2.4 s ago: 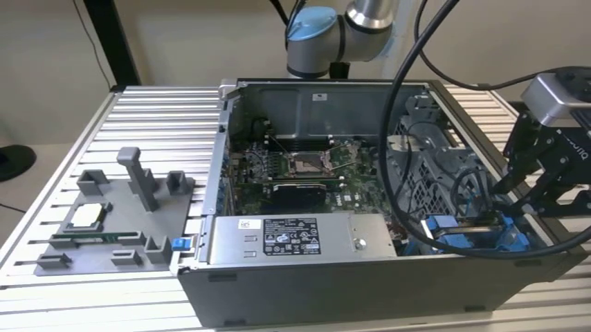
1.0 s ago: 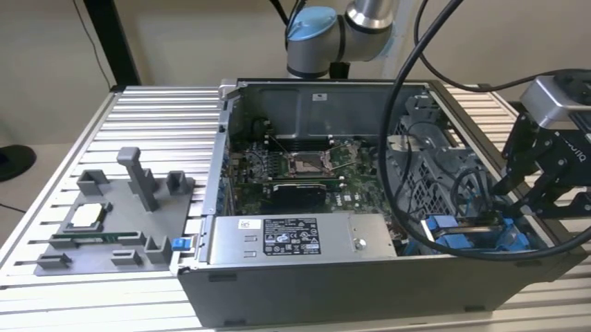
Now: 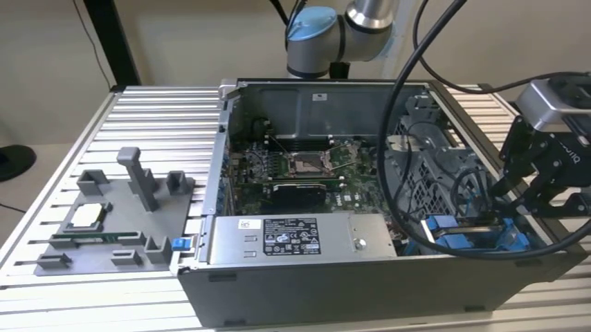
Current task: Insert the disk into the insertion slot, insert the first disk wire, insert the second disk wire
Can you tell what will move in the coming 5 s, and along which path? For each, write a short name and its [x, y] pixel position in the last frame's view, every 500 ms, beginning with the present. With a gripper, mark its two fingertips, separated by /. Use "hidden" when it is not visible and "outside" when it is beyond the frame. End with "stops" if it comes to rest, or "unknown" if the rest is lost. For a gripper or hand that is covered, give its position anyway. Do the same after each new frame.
black disk cable: [474, 188] [474, 188] [474, 188] [474, 188] [474, 188] [474, 187] [475, 184] [476, 182] [474, 181] [469, 181] [464, 181]
gripper: [492, 172]/[523, 229] [491, 171]/[522, 228] [490, 170]/[521, 227] [497, 202]/[497, 202] [497, 202]/[497, 202] [499, 200]/[499, 200] [500, 195]/[500, 195] [499, 192]/[499, 192] [496, 192]/[496, 192] [490, 192]/[490, 192] [481, 192]/[481, 192]

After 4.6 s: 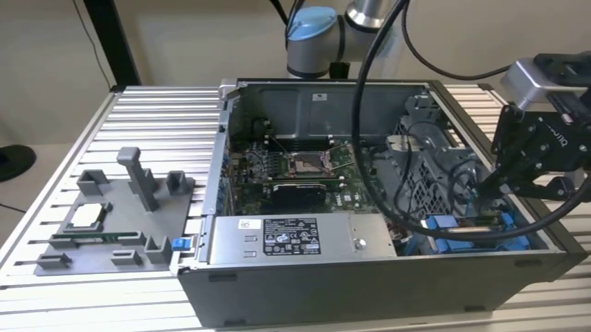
black disk cable: [468, 181] [463, 181] [458, 181] [455, 182] [451, 183] [447, 184] [450, 185] [454, 186] [457, 187] [461, 190] [463, 191]
gripper: [489, 192]/[489, 192] [479, 192]/[479, 192] [469, 193]/[469, 193] [458, 193]/[458, 193] [449, 194]/[449, 194] [450, 195]/[450, 195] [455, 196]/[455, 196] [464, 197]/[464, 197] [467, 199]/[467, 199] [471, 206]/[471, 206] [475, 211]/[475, 211]

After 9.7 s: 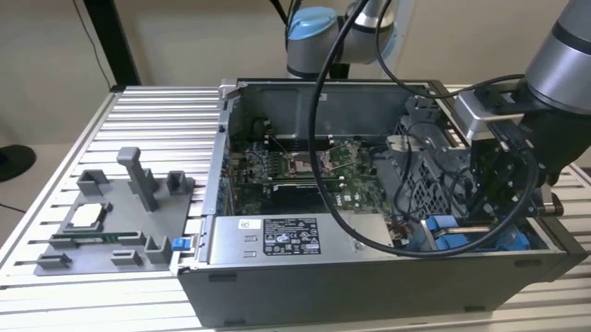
gripper: [477, 211]/[477, 211] [477, 211]/[477, 211] [476, 212]/[476, 212] [475, 213]/[475, 213] [476, 212]/[476, 212] [475, 213]/[475, 213] [472, 217]/[472, 217] [468, 206]/[479, 226] [465, 180]/[497, 236] [472, 168]/[507, 224] [475, 163]/[511, 220]

